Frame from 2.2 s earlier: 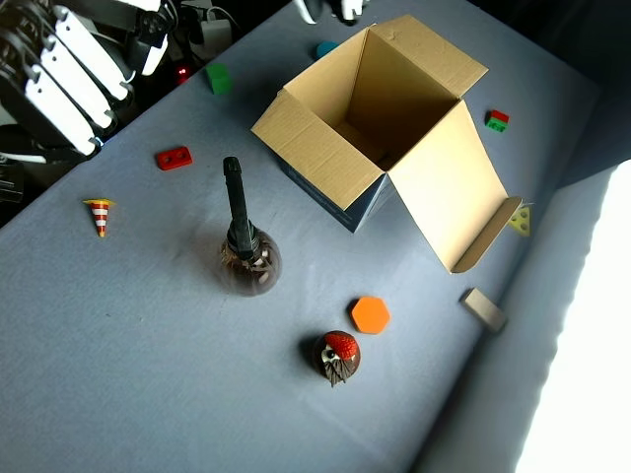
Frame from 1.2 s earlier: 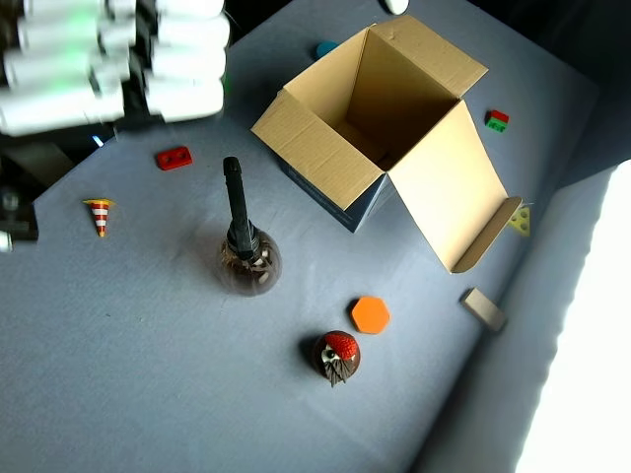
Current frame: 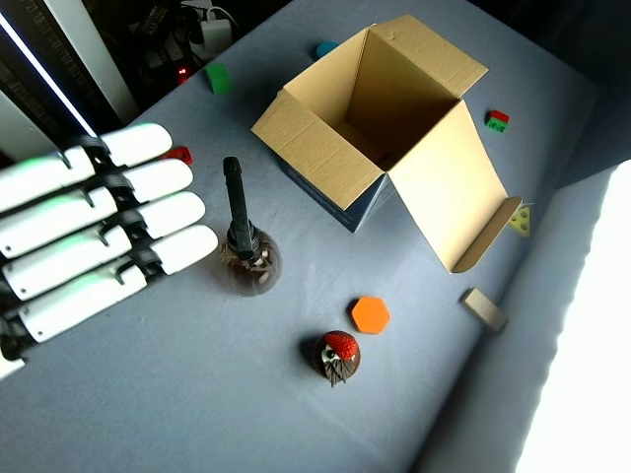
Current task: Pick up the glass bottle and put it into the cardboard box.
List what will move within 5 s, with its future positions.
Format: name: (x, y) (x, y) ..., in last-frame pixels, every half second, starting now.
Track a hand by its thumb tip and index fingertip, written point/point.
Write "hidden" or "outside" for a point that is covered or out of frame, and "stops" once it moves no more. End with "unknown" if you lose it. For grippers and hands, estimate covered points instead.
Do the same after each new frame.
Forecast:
left robot hand: (49, 192)/(168, 139) (122, 205)/(239, 152) (162, 213)/(273, 169) (181, 217)/(289, 178) (197, 219)/(303, 184) (197, 222)/(298, 191) (199, 223)/(301, 193) (202, 224)/(307, 194) (199, 224)/(302, 194) (193, 224)/(288, 196) (206, 218)/(300, 193)
right robot hand: outside (182, 0)/(267, 9) (171, 0)/(262, 17) (163, 3)/(260, 32) (157, 7)/(258, 49) (145, 17)/(246, 62) (146, 23)/(247, 65) (149, 28)/(249, 66) (148, 33)/(249, 69) (146, 36)/(248, 73) (153, 40)/(255, 74)

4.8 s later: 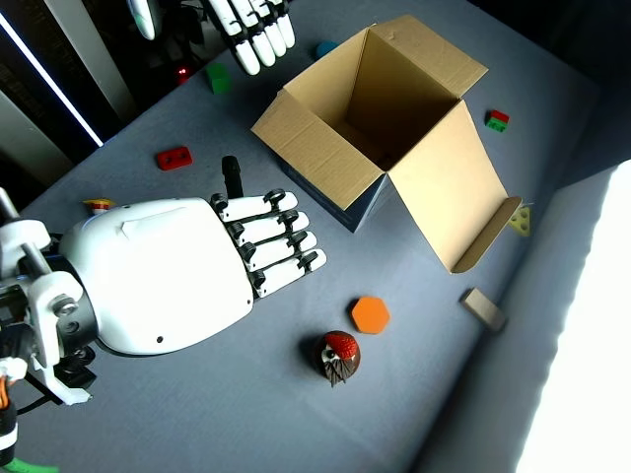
left robot hand: (199, 227)/(295, 201) (217, 206)/(307, 182) (225, 197)/(313, 174) (204, 201)/(298, 175) (201, 210)/(298, 183) (204, 228)/(313, 202) (211, 223)/(328, 203) (211, 216)/(326, 200) (219, 215)/(331, 202) (221, 214)/(328, 201) (222, 215)/(316, 202)
right robot hand: (150, 37)/(253, 72) (158, 44)/(258, 78) (161, 47)/(260, 81) (160, 47)/(259, 81) (162, 46)/(261, 80) stops

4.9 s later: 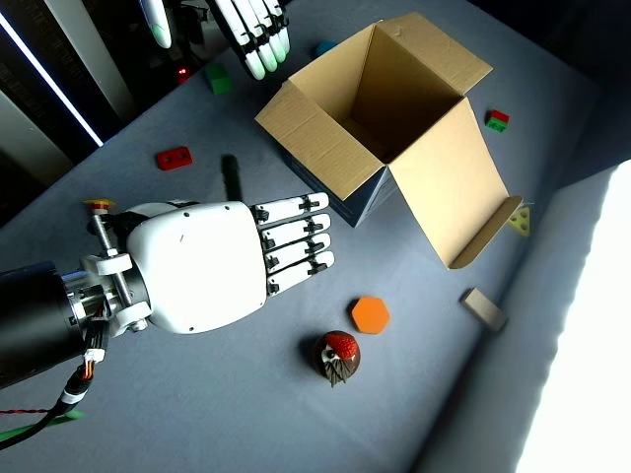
brown glass spray bottle: (246, 241) (238, 248) (228, 240) (218, 220) (219, 195) (264, 147) (297, 98) (335, 65) (351, 65) (367, 64) (375, 81)
left robot hand: (222, 213)/(325, 200) (224, 221)/(277, 212) (212, 197)/(247, 187) (190, 150)/(229, 138) (185, 102)/(230, 88) (242, 45)/(293, 36) (272, 8)/(322, 2) (305, 2)/(354, 0) (326, 3)/(371, 1) (347, 4)/(389, 2) (361, 22)/(404, 17)

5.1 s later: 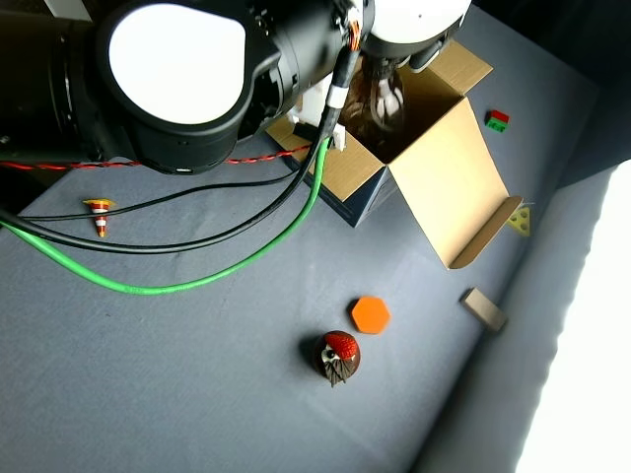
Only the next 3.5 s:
brown glass spray bottle: (376, 87) (371, 99) (361, 104) (354, 119) stops
left robot hand: (363, 28)/(406, 22) (361, 41)/(406, 35) (370, 30)/(439, 18) (342, 18)/(430, 3) (282, 55)/(377, 58) (214, 119)/(303, 150) (169, 127)/(241, 162) (133, 133)/(191, 170)
right robot hand: (166, 45)/(264, 77) (166, 45)/(264, 77) (164, 45)/(262, 77) (161, 44)/(261, 75) (152, 39)/(254, 69) (142, 32)/(235, 56) (140, 30)/(204, 39) (138, 28)/(179, 25)

